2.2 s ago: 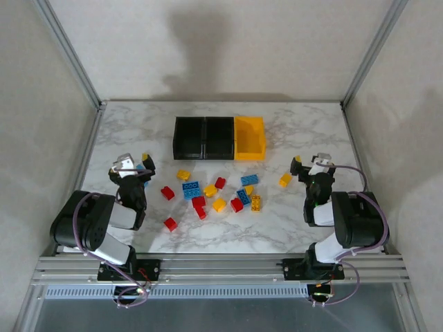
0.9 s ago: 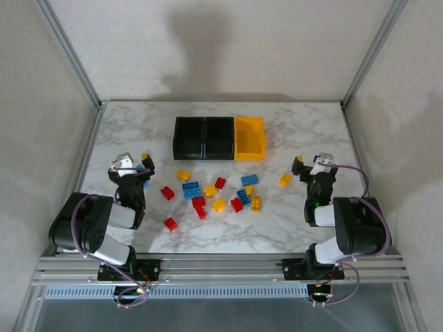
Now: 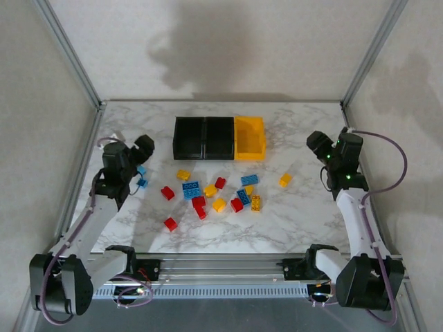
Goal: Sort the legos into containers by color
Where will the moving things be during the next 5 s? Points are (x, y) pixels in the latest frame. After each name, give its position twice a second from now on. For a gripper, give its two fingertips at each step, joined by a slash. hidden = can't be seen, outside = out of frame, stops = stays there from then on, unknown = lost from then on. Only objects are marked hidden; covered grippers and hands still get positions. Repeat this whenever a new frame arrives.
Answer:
robot's left gripper: (134, 151)/(147, 139) (177, 176)/(191, 169) (196, 192)/(211, 187) (194, 190)/(209, 184) (192, 192)/(208, 186) (192, 194)/(208, 188) (195, 190)/(211, 183) (196, 188)/(211, 182) (195, 188)/(211, 181) (193, 186)/(209, 179) (192, 184)/(208, 177)
robot's right gripper: (314, 136)/(326, 148) (273, 162)/(288, 168) (257, 175)/(274, 179) (243, 175)/(260, 176) (240, 180)/(257, 179) (241, 180)/(255, 178) (241, 175)/(255, 174) (244, 171)/(258, 171) (244, 172)/(258, 172) (243, 152)/(257, 153) (244, 137)/(258, 139)

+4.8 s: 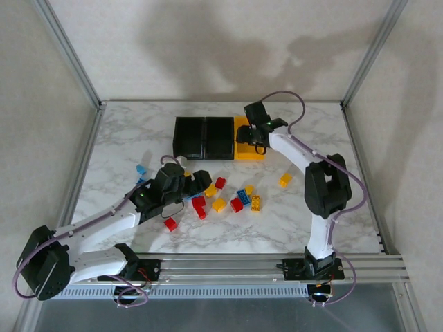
robot's left gripper: (193, 184)/(208, 177) (191, 184)/(207, 177) (190, 186)/(206, 179) (189, 187)/(205, 180) (188, 187)/(203, 179) (187, 187)/(203, 180) (181, 184)/(197, 177) (174, 178)/(190, 172) (175, 177)/(193, 169) (177, 178)/(193, 172) (180, 176)/(188, 173)
robot's right gripper: (243, 138)/(257, 140) (244, 136)/(257, 138) (243, 133)/(254, 141) (245, 132)/(253, 143) (244, 133)/(251, 146) (240, 126)/(250, 144) (235, 125)/(249, 140) (247, 161)/(265, 167) (243, 177)/(261, 182) stops

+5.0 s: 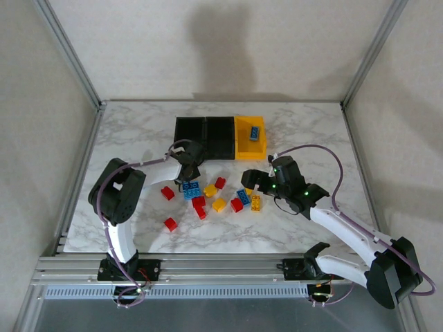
robot's left gripper: (180, 176)/(189, 173) (179, 172)/(185, 169) (185, 169)/(191, 167) (211, 147)/(217, 146) (221, 141)/(227, 140) (219, 143)/(227, 141) (218, 145)/(228, 143) (215, 143)/(228, 141) (192, 156)/(207, 153) (168, 179)/(184, 174) (160, 194)/(176, 187)
robot's right gripper: (244, 178)/(262, 183) (244, 178)/(262, 182) (244, 178)/(262, 182) (241, 177)/(258, 182) (243, 174)/(260, 180) (244, 173)/(261, 180) (245, 173)/(262, 180) (248, 175)/(265, 182) (246, 176)/(264, 182) (236, 180)/(254, 184) (228, 184)/(246, 187)

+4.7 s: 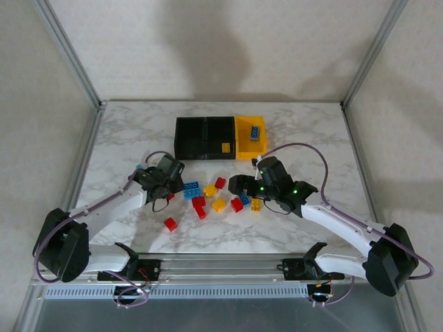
red lego brick: (167, 193) hidden hidden hidden hidden hidden hidden hidden hidden (191, 144) (191, 144)
robot's left gripper: (160, 188)/(176, 182) (162, 196)/(175, 191) (165, 191)/(172, 188) (182, 149)/(189, 146) (187, 141)/(194, 139) (189, 145)/(195, 143) (186, 146)/(196, 144) (186, 140)/(197, 137) (190, 161)/(204, 158) (209, 181)/(222, 180) (219, 183)/(233, 182)
robot's right gripper: (230, 185)/(248, 187) (227, 183)/(245, 185) (227, 182)/(245, 185) (229, 180)/(247, 182) (232, 177)/(250, 180) (233, 179)/(251, 182) (233, 179)/(251, 182) (236, 178)/(255, 181) (258, 174)/(278, 182) (273, 173)/(293, 185) (275, 176)/(293, 187)

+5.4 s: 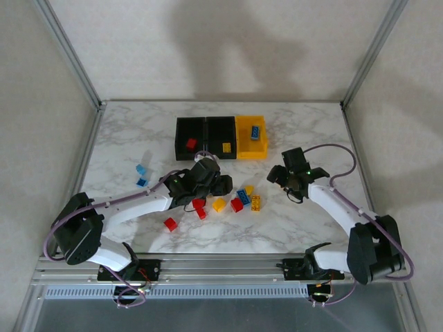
yellow lego brick: hidden (285, 180) (286, 179) (263, 166) (240, 153) (217, 140) stops
robot's left gripper: (214, 184)/(229, 183) (214, 184)/(228, 183) (212, 186)/(226, 185) (191, 181)/(205, 176) (179, 182)/(193, 175) (178, 184)/(192, 177) (176, 183)/(190, 176) (176, 183)/(190, 177) (175, 181)/(189, 174) (179, 183)/(193, 177) (179, 184)/(193, 178)
robot's right gripper: (274, 178)/(292, 189) (278, 178)/(290, 186) (283, 175)/(289, 179) (248, 144)/(255, 146) (222, 139)/(229, 140) (215, 137)/(222, 139) (213, 138)/(222, 140) (214, 136)/(227, 138) (228, 153)/(244, 155) (232, 191)/(246, 191) (229, 193)/(244, 194)

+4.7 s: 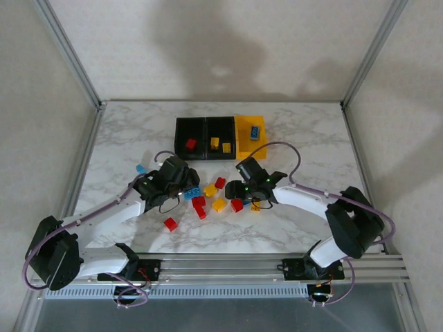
blue lego brick: (244, 197) (244, 197) (244, 197) (244, 198) (244, 198) (243, 198) (243, 198) (241, 186) (247, 156) (249, 138) (247, 137)
robot's left gripper: (180, 183)/(194, 177) (179, 184)/(193, 178) (179, 184)/(193, 177) (180, 184)/(194, 178) (180, 184)/(194, 178) (187, 183)/(200, 177) (187, 183)/(201, 178) (188, 183)/(201, 177) (197, 174)/(210, 168) stops
robot's right gripper: (229, 193)/(243, 194) (231, 192)/(246, 193) (232, 189)/(246, 190) (233, 192)/(247, 192) (234, 190)/(248, 190) (235, 194)/(248, 194) (238, 195)/(245, 195) (237, 186)/(244, 185) (247, 145)/(254, 145) (247, 131)/(253, 133) (245, 133)/(252, 134)

